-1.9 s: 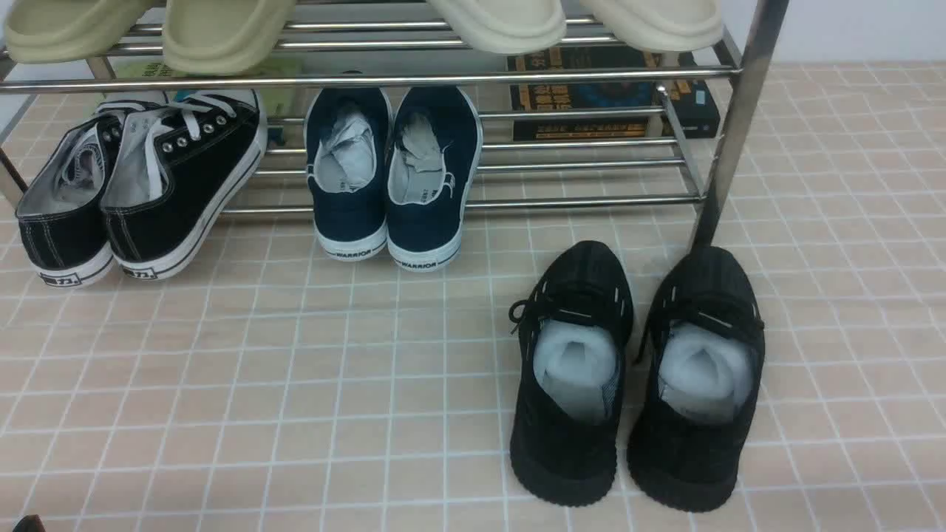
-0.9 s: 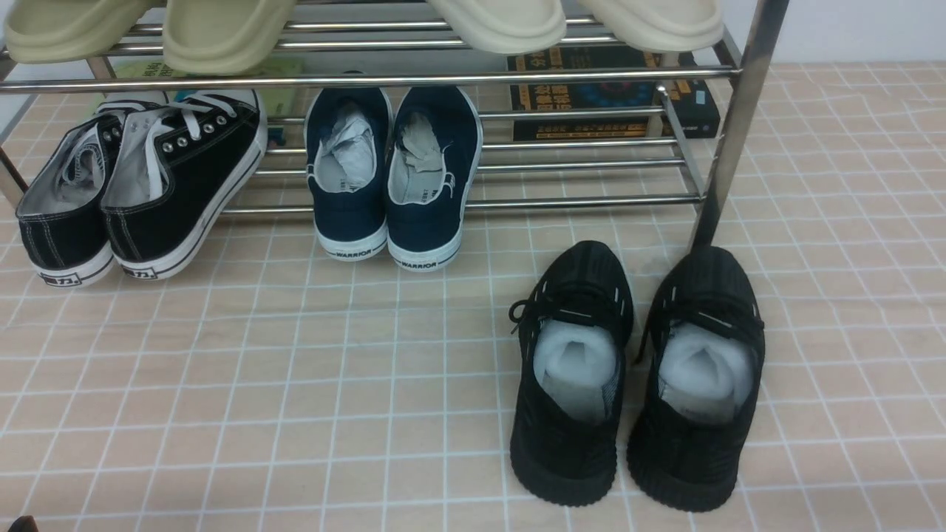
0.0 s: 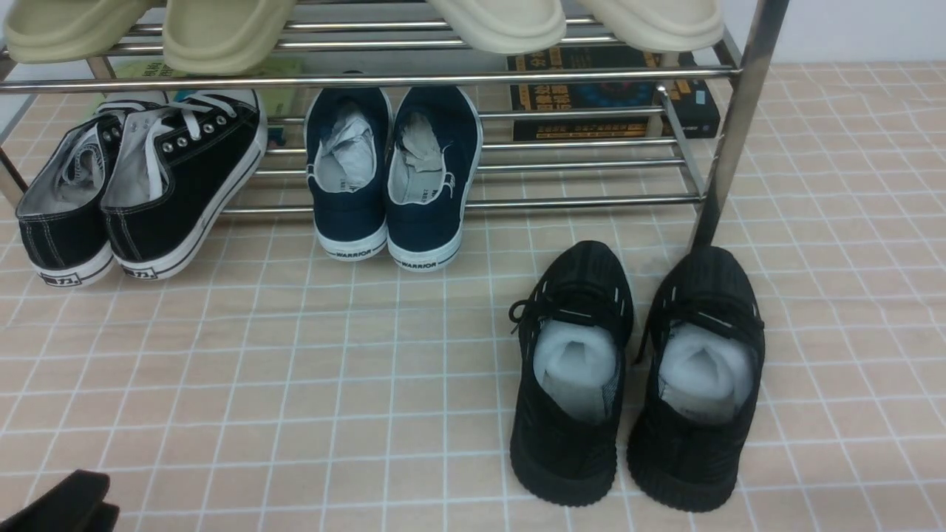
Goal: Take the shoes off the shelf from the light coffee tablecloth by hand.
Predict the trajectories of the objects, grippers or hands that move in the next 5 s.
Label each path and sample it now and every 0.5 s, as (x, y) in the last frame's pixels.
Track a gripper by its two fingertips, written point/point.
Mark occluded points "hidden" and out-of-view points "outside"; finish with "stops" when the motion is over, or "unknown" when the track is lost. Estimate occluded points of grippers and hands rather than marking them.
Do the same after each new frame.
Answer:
black canvas sneaker with white laces: (83, 192) (83, 192) (83, 192) (83, 192) (83, 192) (83, 192) (83, 193) (81, 190) (43, 154) (21, 159) (33, 275)
robot's left gripper: (103, 516)/(94, 489) (74, 478)/(67, 461) (111, 352)/(111, 352) outside outside (1, 171)/(35, 154) (19, 229)/(64, 210) (37, 233)/(39, 232) outside outside outside

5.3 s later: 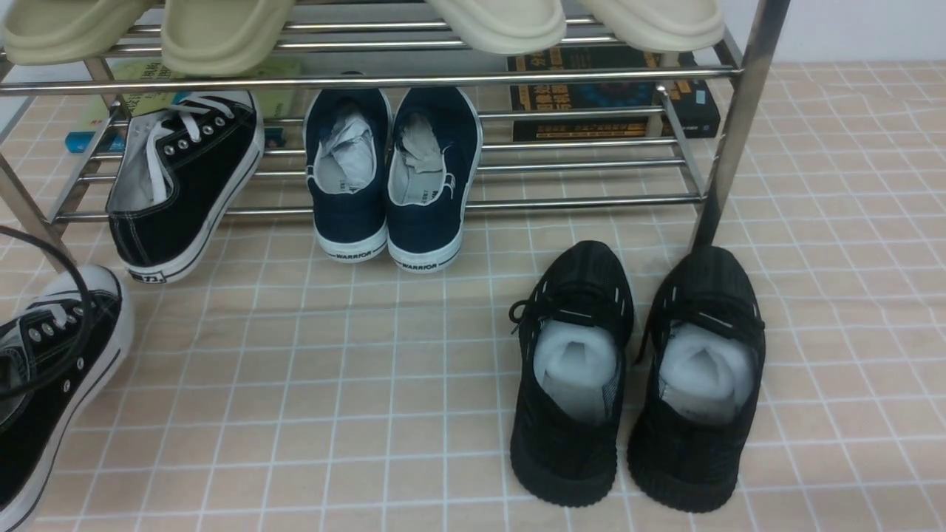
black canvas sneaker with white laces: (52, 392) (59, 405) (63, 412) (67, 413) stops
black canvas sneaker with white laces: (183, 182) (183, 182) (183, 182) (183, 182) (183, 182) (183, 182) (183, 182) (183, 182) (182, 186) (176, 205) (174, 188)
robot's left gripper: outside outside outside outside outside outside (63, 205)/(78, 200) (77, 202)/(132, 186) (106, 226)/(143, 217) (111, 238)/(113, 237) (80, 210)/(84, 209)

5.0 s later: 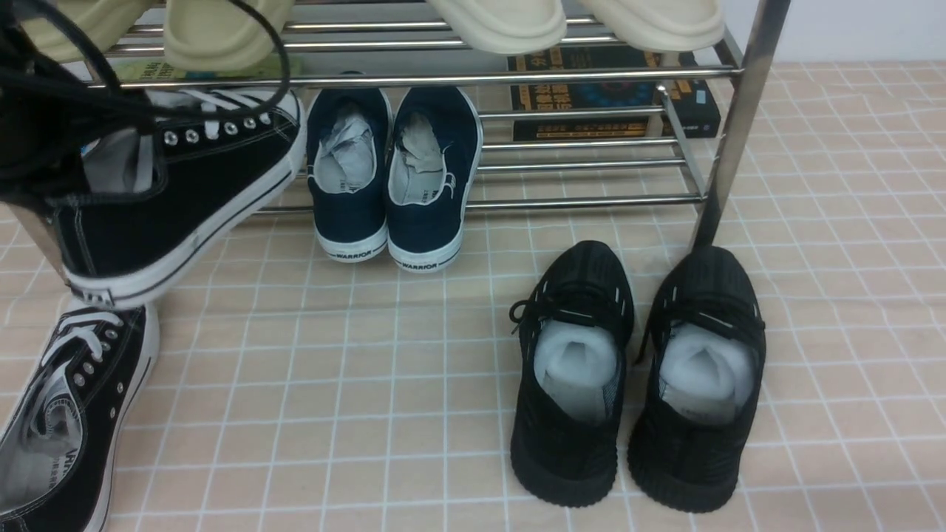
black canvas sneaker with white laces: (174, 188) (137, 305) (150, 326) (170, 348) (189, 377) (189, 386) stops
robot's left gripper: (80, 210)/(84, 209) (30, 366)/(34, 364) (96, 392)/(100, 389) (104, 406)/(109, 403) (126, 423)/(131, 420) (108, 425)/(129, 413) (67, 391)/(110, 372) (7, 449)/(17, 447) (104, 471)/(105, 471) (73, 408)/(76, 407) (48, 417)/(54, 416)

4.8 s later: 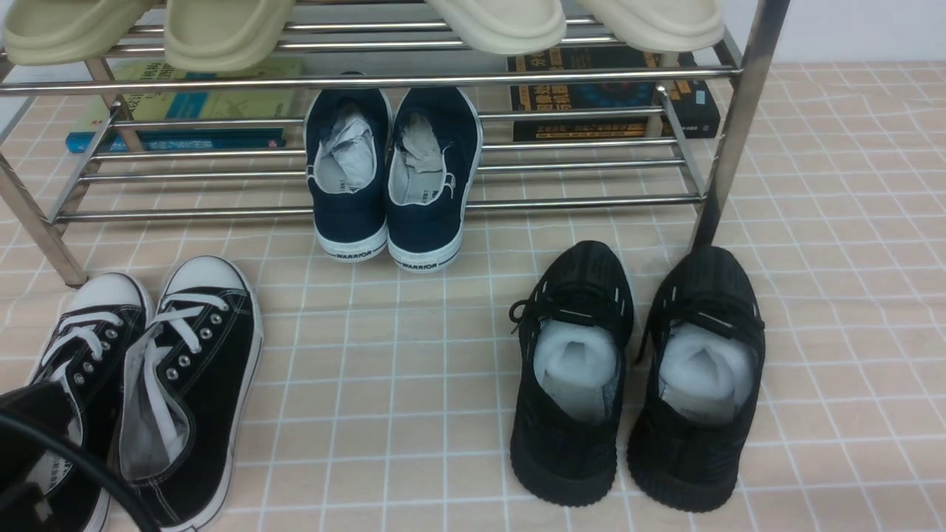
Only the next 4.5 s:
robot's left gripper: (56, 407)/(62, 407) (36, 480)/(42, 479) outside outside outside outside stops

